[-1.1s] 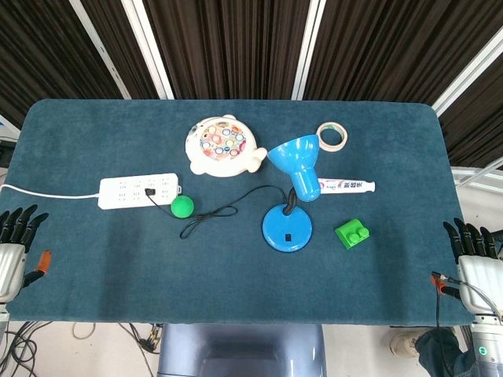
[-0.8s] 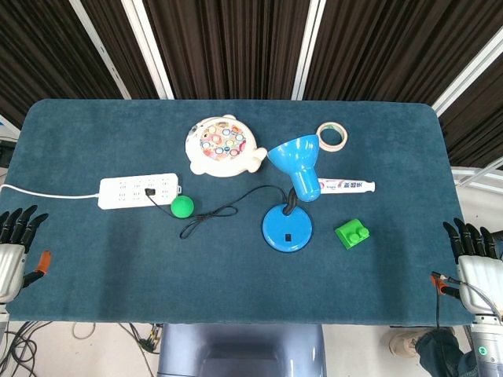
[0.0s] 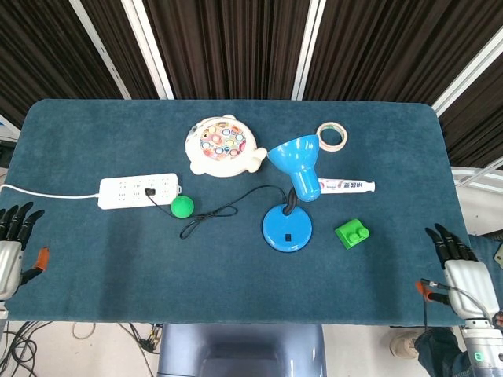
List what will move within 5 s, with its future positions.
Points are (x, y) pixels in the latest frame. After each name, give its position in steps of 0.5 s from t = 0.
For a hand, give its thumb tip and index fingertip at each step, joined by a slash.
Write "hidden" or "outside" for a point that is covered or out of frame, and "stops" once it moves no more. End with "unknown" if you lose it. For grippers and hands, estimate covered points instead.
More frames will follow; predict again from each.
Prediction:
right robot hand: (417, 283)/(426, 229) (376, 277)/(371, 229) (328, 262)/(321, 225) (303, 265)/(296, 230) (295, 268)/(288, 235) (294, 270)/(287, 237) (295, 271)/(288, 237) (298, 274)/(288, 240) (311, 269)/(303, 234) (353, 269)/(351, 221) (402, 281)/(409, 226)

